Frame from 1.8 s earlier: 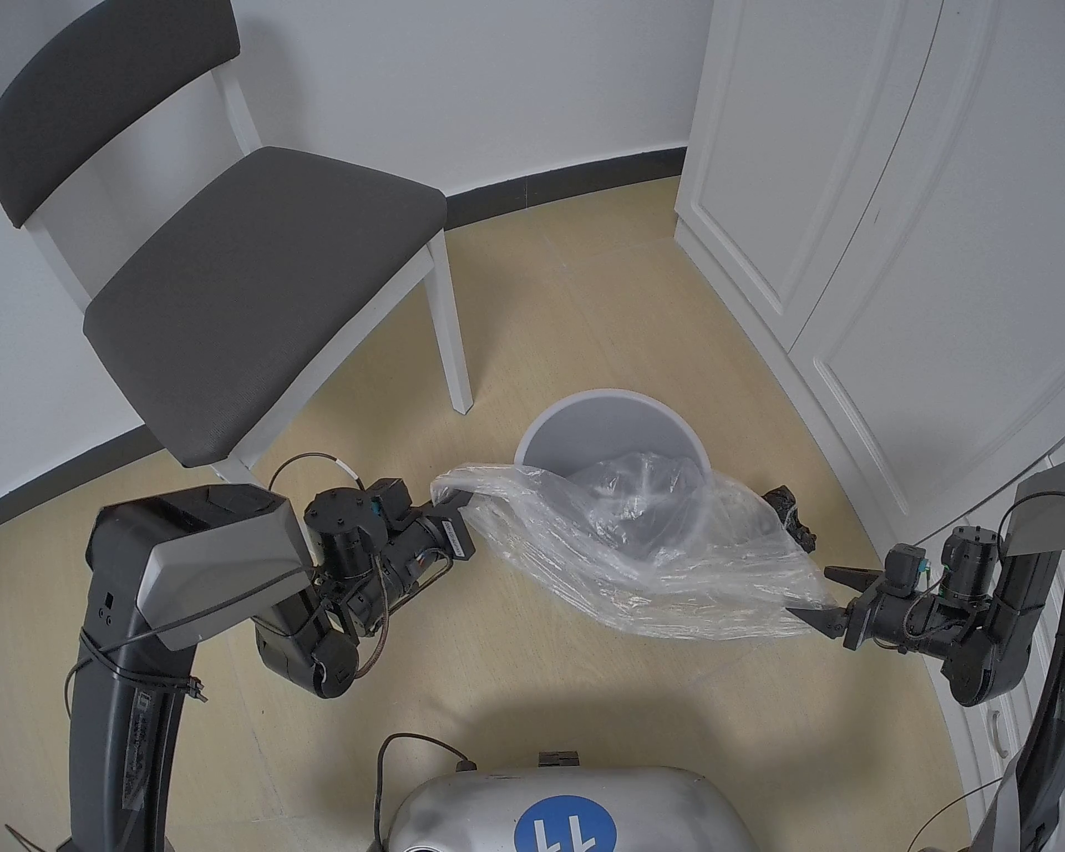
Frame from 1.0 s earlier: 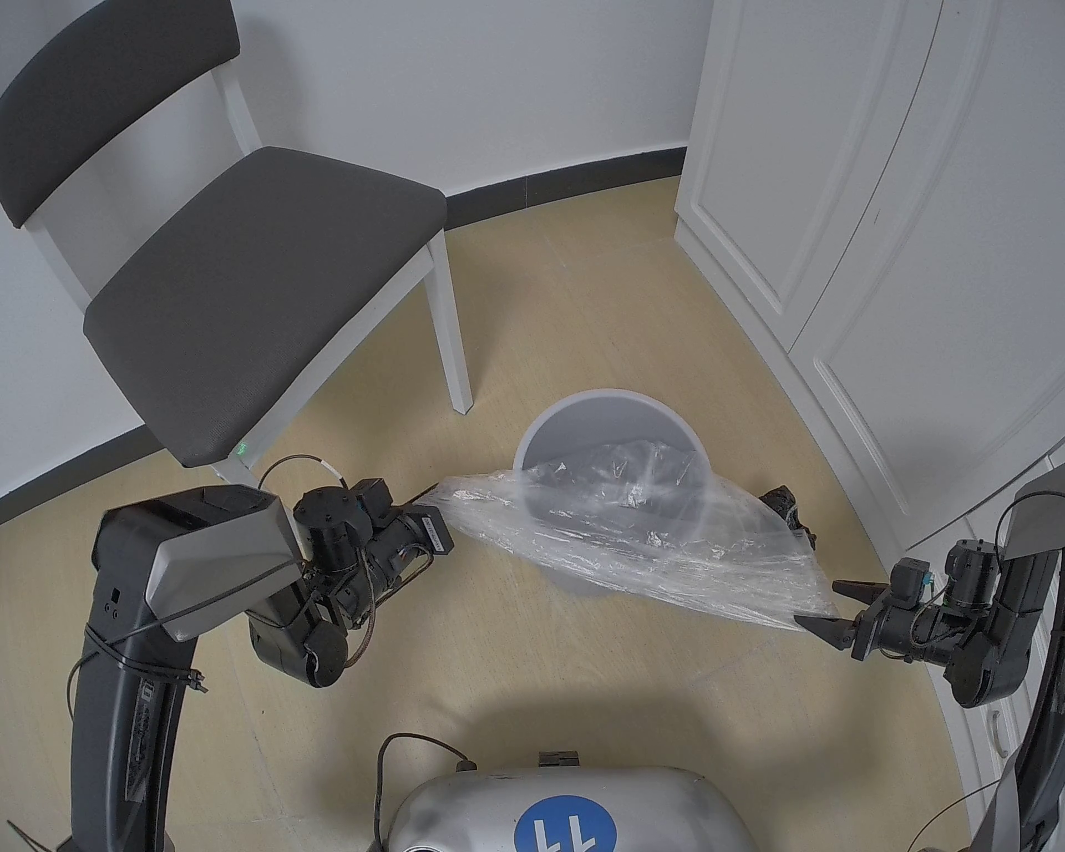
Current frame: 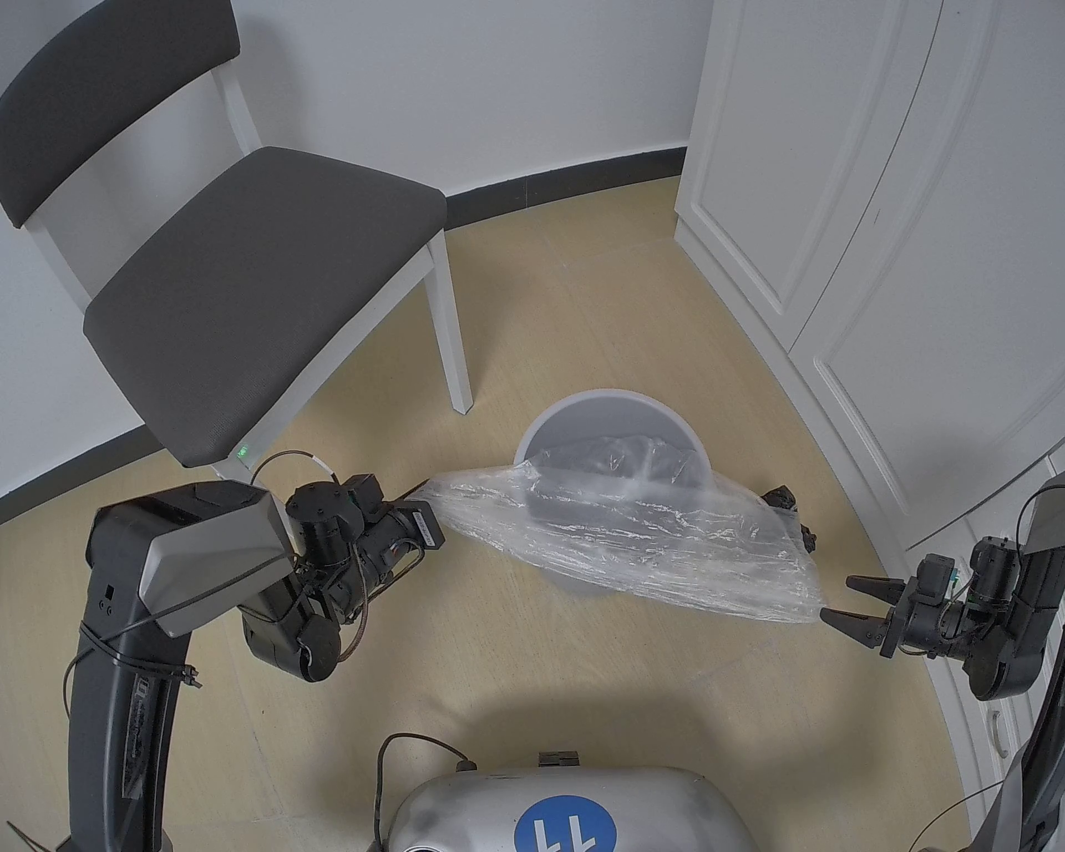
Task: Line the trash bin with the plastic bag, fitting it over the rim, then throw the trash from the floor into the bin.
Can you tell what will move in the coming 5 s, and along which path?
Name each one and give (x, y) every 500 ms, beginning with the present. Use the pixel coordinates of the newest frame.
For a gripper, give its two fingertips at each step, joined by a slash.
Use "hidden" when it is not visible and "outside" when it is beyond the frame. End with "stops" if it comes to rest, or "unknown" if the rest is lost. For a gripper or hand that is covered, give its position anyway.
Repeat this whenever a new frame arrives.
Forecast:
clear plastic bag: (642, 529) (641, 532) (637, 535) (629, 532) (619, 527) (617, 527) (617, 527) (620, 519) (624, 501) stops
robot's left gripper: (433, 487)/(437, 487) (442, 483)/(445, 483) (454, 491)/(457, 491) (448, 468)/(452, 467) (448, 463)/(452, 463) (410, 458)/(479, 454) (407, 459)/(479, 455) (403, 457)/(474, 452) (386, 442)/(457, 435) (381, 432)/(451, 424) (379, 429)/(449, 420)
robot's right gripper: (825, 616)/(850, 585) (820, 591)/(851, 562) (756, 556)/(823, 524) (692, 621)/(768, 553) (611, 625)/(672, 539) (601, 619)/(657, 537) (626, 590)/(652, 554) (649, 503)/(652, 499) (677, 325)/(681, 323) (691, 284)/(696, 284) (647, 341)/(727, 318)

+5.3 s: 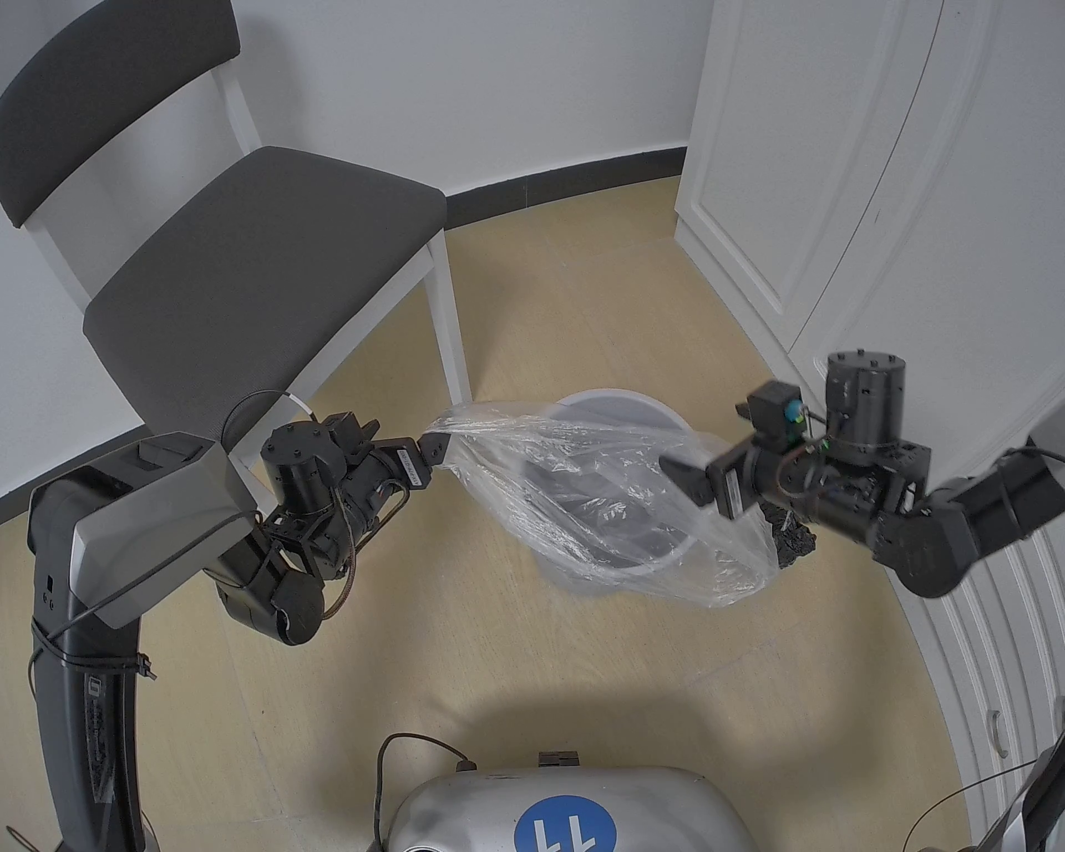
clear plastic bag: (619, 499) (617, 500) (614, 501) (611, 498) (607, 485) (600, 468) (598, 475) (590, 485) (576, 489) (596, 481) (602, 483)
robot's left gripper: (377, 429)/(448, 420) (376, 428)/(446, 419) (375, 427)/(445, 418) (374, 426)/(444, 417) (371, 425)/(441, 415) (371, 426)/(441, 417) (387, 472)/(458, 479) (352, 495)/(417, 506) (337, 487)/(395, 501) (378, 485)/(441, 493) (391, 480)/(458, 483)
robot's right gripper: (665, 456)/(738, 407) (677, 555)/(737, 490) (648, 523)/(708, 464) (642, 518)/(671, 489) (668, 439)/(671, 437) (665, 332)/(669, 330) (661, 341)/(665, 340) (666, 335)/(670, 335) (695, 346)/(699, 346) (680, 323)/(726, 319) (699, 426)/(763, 405)

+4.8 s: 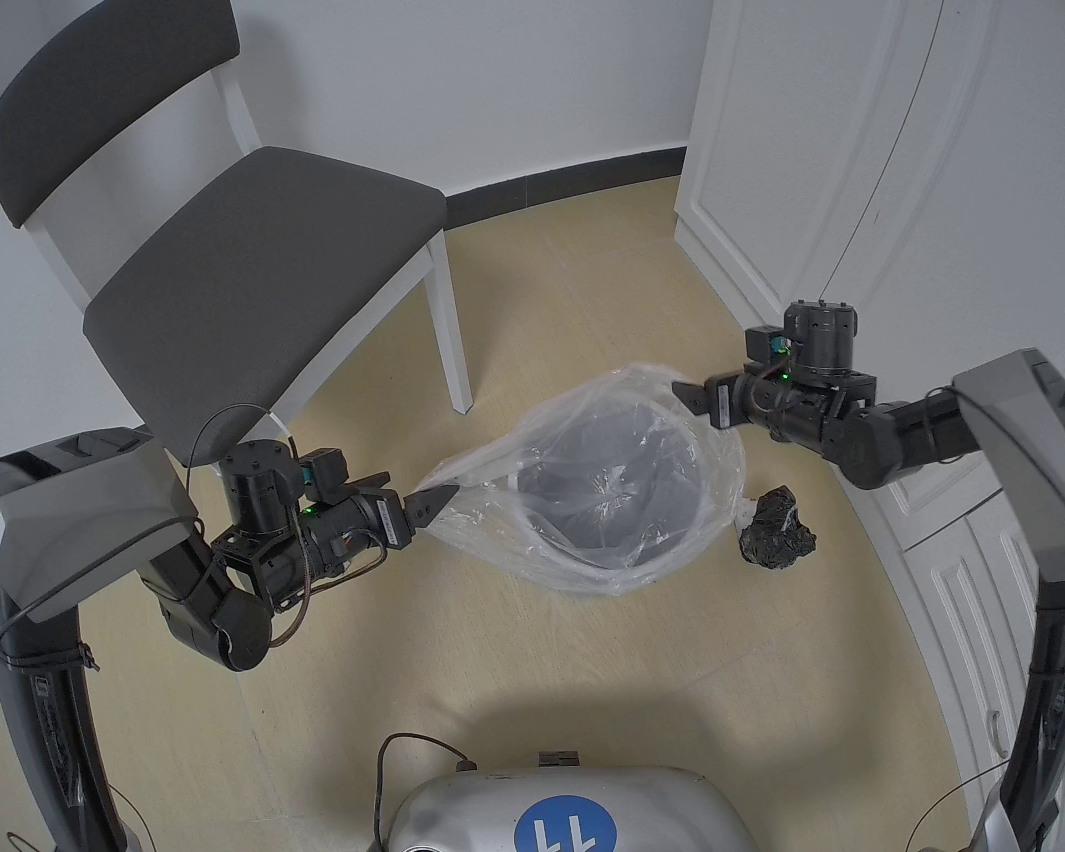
clear plastic bag: (601, 483) (604, 483) (604, 483) (591, 484) (602, 491) (598, 503) (595, 511) (596, 511) (598, 511) (601, 501) (612, 463)
robot's left gripper: (388, 480)/(454, 484) (392, 479)/(459, 482) (391, 477)/(457, 480) (366, 470)/(428, 471) (349, 484)/(384, 494) (391, 493)/(428, 507) (423, 514)/(484, 512) (450, 507)/(538, 528) (496, 496)/(573, 551) (487, 408)/(562, 453) (479, 353)/(552, 391)
robot's right gripper: (678, 388)/(746, 372) (702, 431)/(765, 409) (692, 419)/(714, 412) (742, 414)/(745, 414) (752, 425)/(755, 424) (724, 413)/(727, 412) (699, 416)/(761, 399) (721, 410)/(787, 398) (729, 431)/(795, 423) (743, 414)/(807, 409) (750, 387)/(812, 389)

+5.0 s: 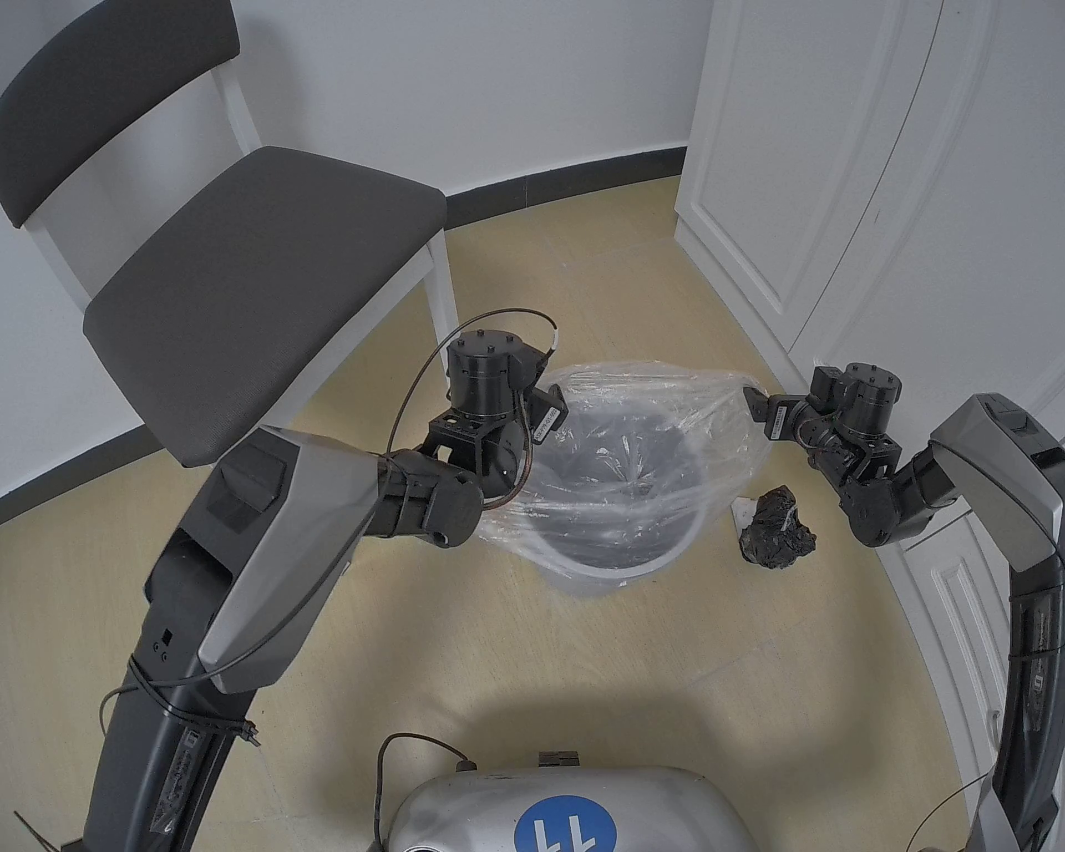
clear plastic bag: (612, 463) (619, 453) (612, 466) (611, 476) (608, 480) (606, 482) (607, 482) (609, 486) (609, 487) (607, 483) (603, 478)
robot's left gripper: (479, 353)/(552, 391) (456, 359)/(532, 380) (445, 372)/(525, 384) (426, 413)/(511, 412) (402, 426)/(485, 418) (411, 434)/(490, 424) (433, 405)/(509, 391) (440, 424)/(522, 416) (409, 461)/(490, 460) (418, 432)/(496, 428) (419, 421)/(493, 415)
robot's right gripper: (750, 387)/(812, 389) (745, 371)/(804, 380) (738, 412)/(797, 415) (733, 394)/(789, 412) (720, 379)/(776, 414) (710, 392)/(765, 425) (712, 371)/(761, 408) (708, 398)/(764, 427) (708, 435)/(768, 450) (707, 402)/(765, 424) (699, 401)/(752, 425)

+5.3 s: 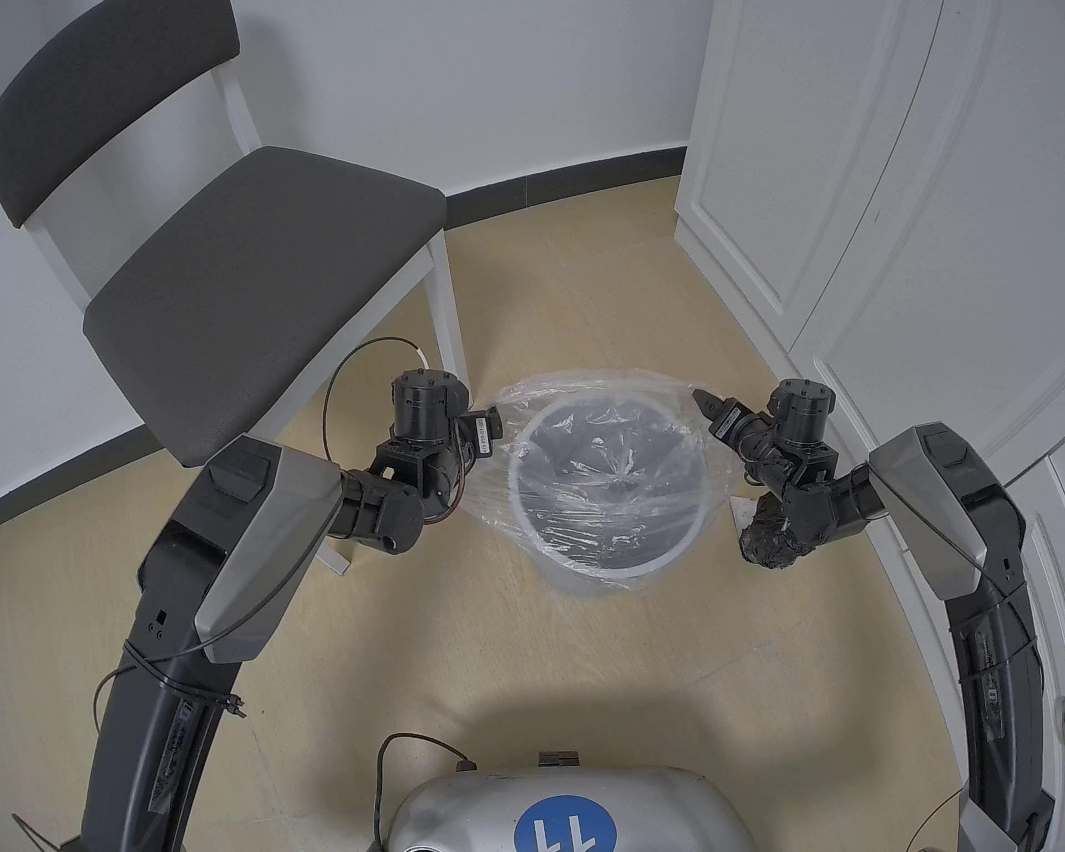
robot's left gripper: (418, 421)/(490, 413) (419, 455)/(489, 450) (405, 449)/(479, 444) (388, 482)/(466, 482) (404, 517)/(478, 519) (419, 540)/(490, 543) (393, 501)/(471, 502) (425, 439)/(517, 447) (518, 404)/(609, 426) (549, 438)/(633, 455) (511, 427)/(593, 438)
robot's right gripper: (698, 394)/(745, 426) (694, 417)/(740, 447) (702, 425)/(756, 448) (730, 465)/(785, 477) (710, 495)/(762, 508) (691, 525)/(743, 536) (724, 481)/(781, 485) (749, 447)/(808, 447) (799, 421)/(861, 404) (846, 402)/(909, 379) (845, 408)/(908, 383)

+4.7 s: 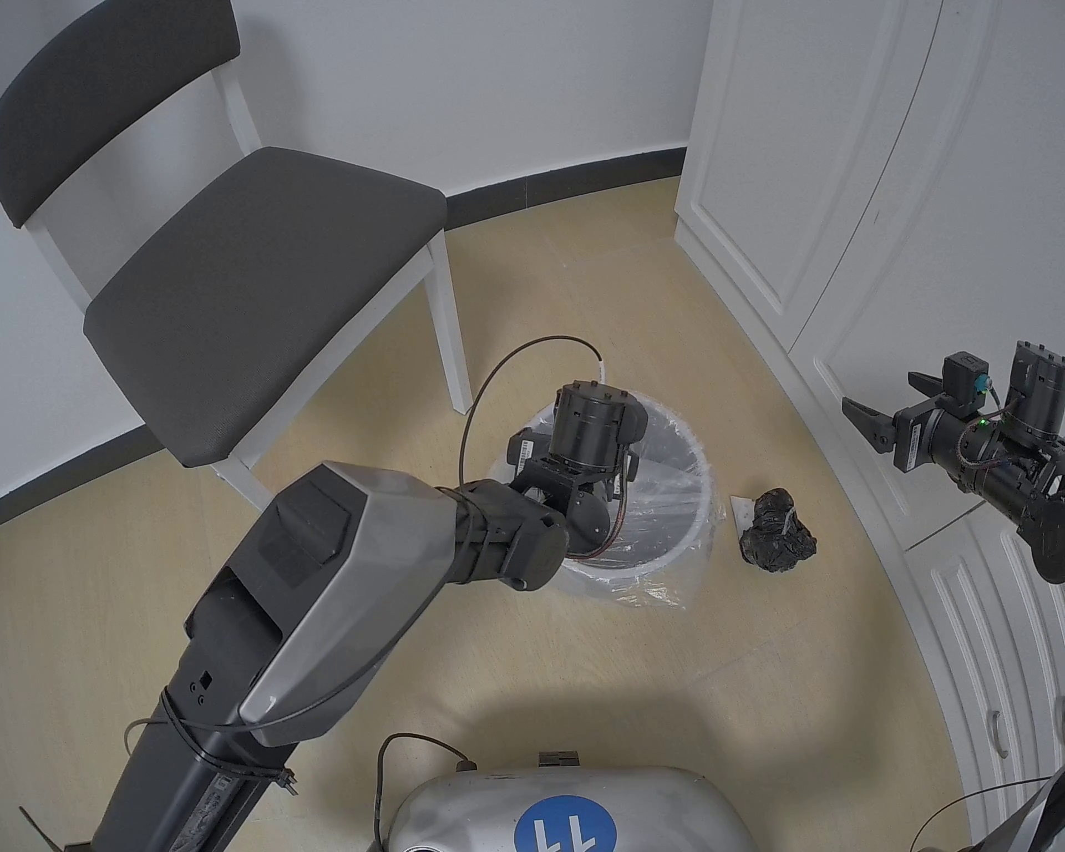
robot's left gripper: (533, 437)/(616, 450) (510, 443)/(589, 458) (528, 499)/(610, 535) (543, 513)/(631, 544) (557, 516)/(639, 550) (555, 518)/(626, 545) (591, 522)/(596, 524) (589, 555)/(594, 557) (580, 616)/(585, 617) (583, 622)/(587, 624) (573, 632)/(577, 634)
robot's right gripper: (848, 403)/(910, 379) (844, 412)/(906, 386) (843, 424)/(905, 394) (848, 426)/(908, 395) (848, 427)/(908, 397) (850, 424)/(910, 395) (848, 426)/(908, 398) (850, 426)/(909, 398) (848, 430)/(907, 402) (843, 436)/(902, 408) (838, 444)/(897, 414)

